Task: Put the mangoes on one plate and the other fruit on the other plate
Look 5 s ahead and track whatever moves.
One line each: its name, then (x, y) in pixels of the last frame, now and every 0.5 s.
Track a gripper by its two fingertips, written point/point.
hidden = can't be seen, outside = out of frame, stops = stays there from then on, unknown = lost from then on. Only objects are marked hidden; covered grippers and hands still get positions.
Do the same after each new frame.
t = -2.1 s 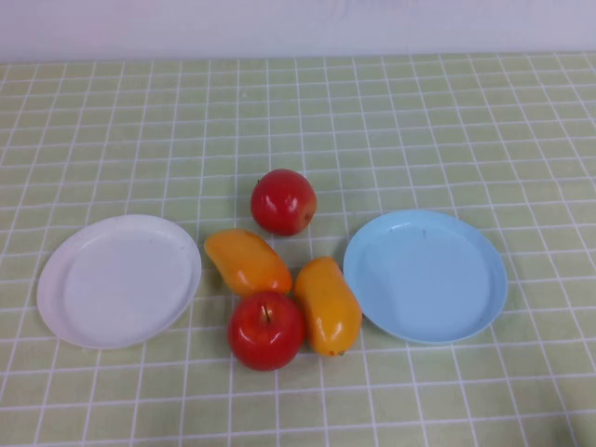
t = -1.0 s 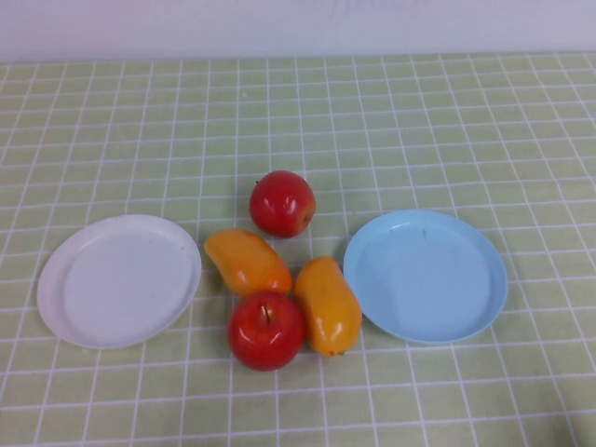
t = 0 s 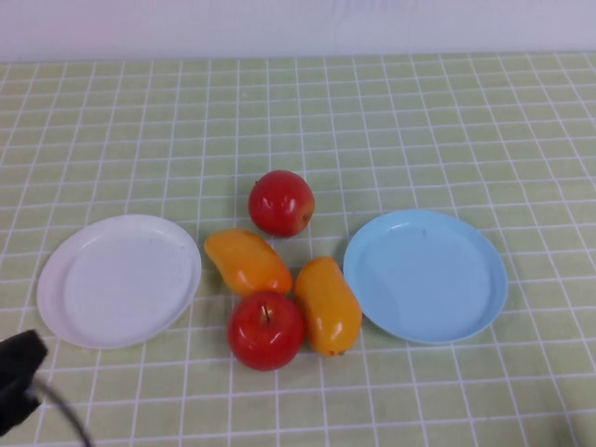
large red apple: (266, 331) (266, 331) (266, 331) (266, 330) (264, 329) (241, 317) (188, 286) (117, 267) (121, 279) (122, 288) (115, 286)
robot's left gripper: (28, 349)/(28, 349) (122, 257)/(122, 257) (230, 301)/(230, 302) (213, 299)/(261, 342) (249, 295)/(295, 340) (249, 296)/(291, 341) (243, 279)/(280, 319) (95, 241)/(144, 260) (76, 249)/(134, 267) (85, 204)/(149, 223) (240, 158)/(291, 179)

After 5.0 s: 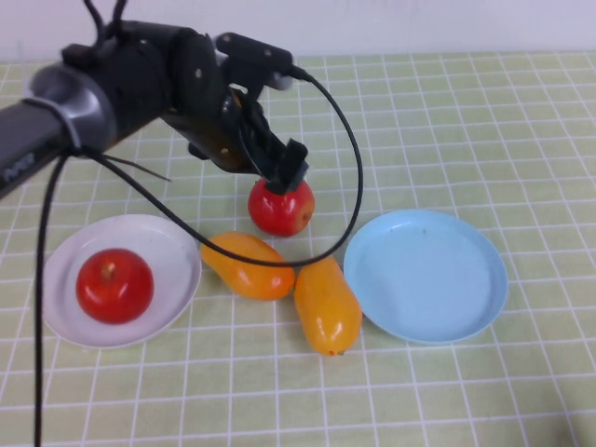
large red apple: (115, 286) (111, 281) (119, 284) (115, 286) (97, 295) (78, 302) (62, 274) (63, 274) (70, 294) (78, 303) (70, 296)
small red apple: (281, 203) (281, 203) (281, 203) (267, 198) (196, 219) (130, 240) (143, 245) (154, 239) (150, 240) stops
robot's left gripper: (245, 158)/(295, 181) (266, 165)/(310, 193) (269, 179)/(311, 207) (261, 167)/(298, 193) (158, 191)/(202, 215) (116, 216)/(163, 236) (87, 181)/(149, 203) (46, 235)/(50, 236) outside outside outside

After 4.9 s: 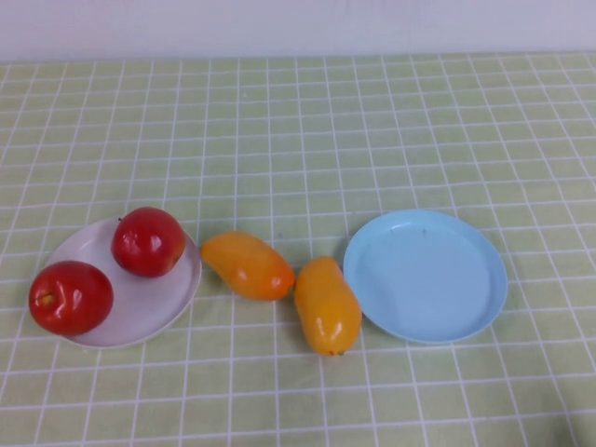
large red apple: (71, 298) (68, 291) (65, 284) (65, 289) stops
yellow-orange mango: (328, 306) (328, 306) (328, 306) (328, 306) (328, 306) (328, 306) (328, 306) (328, 306) (328, 306) (322, 305) (307, 301)
robot's right gripper: outside outside outside outside outside outside (572, 312)/(572, 312) (401, 339)/(412, 328) (303, 321)/(356, 294) (292, 322)/(344, 299) (280, 319)/(330, 296)

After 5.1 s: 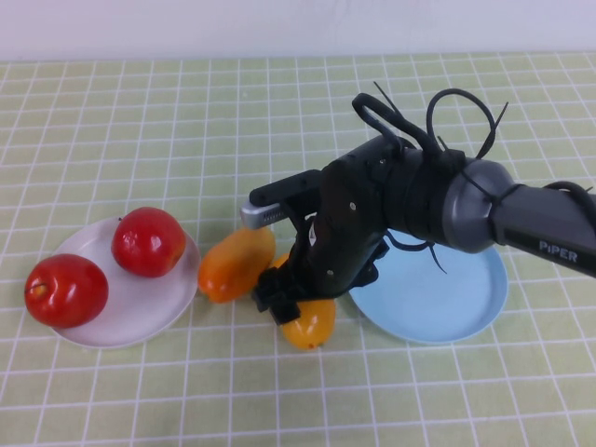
orange mango: (237, 264) (239, 266) (243, 268) (246, 268) (243, 267) (243, 267) (241, 266) (248, 267) (290, 261) (399, 242) (463, 239)
yellow-orange mango: (304, 300) (307, 300) (352, 267) (418, 235) (419, 268) (410, 275) stops
robot's right gripper: (279, 316)/(328, 294) (273, 314)/(321, 292) (293, 304)/(336, 281) (397, 256)/(447, 242) (388, 280)/(448, 264) (313, 253)/(377, 251) (227, 250)/(286, 256) (217, 255)/(273, 262) (247, 280)/(293, 275) (349, 213)/(401, 196) (433, 233)/(484, 222)

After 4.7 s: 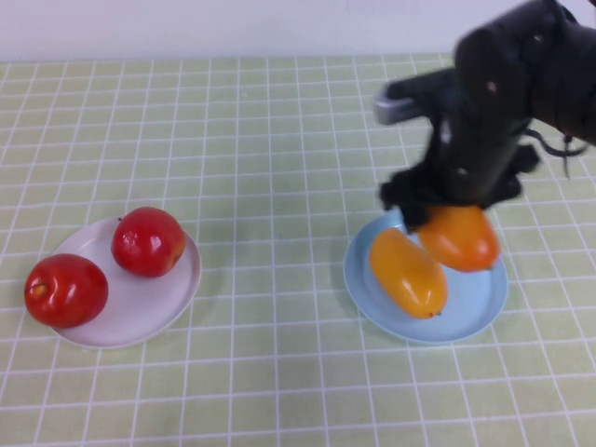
orange mango: (455, 233) (468, 243) (463, 251) stops
robot's right gripper: (410, 224)/(463, 210) (430, 236)/(480, 226) (427, 230)/(489, 217) (508, 258)/(510, 257) (585, 343)/(586, 343) (592, 291)/(592, 291) outside outside outside stops

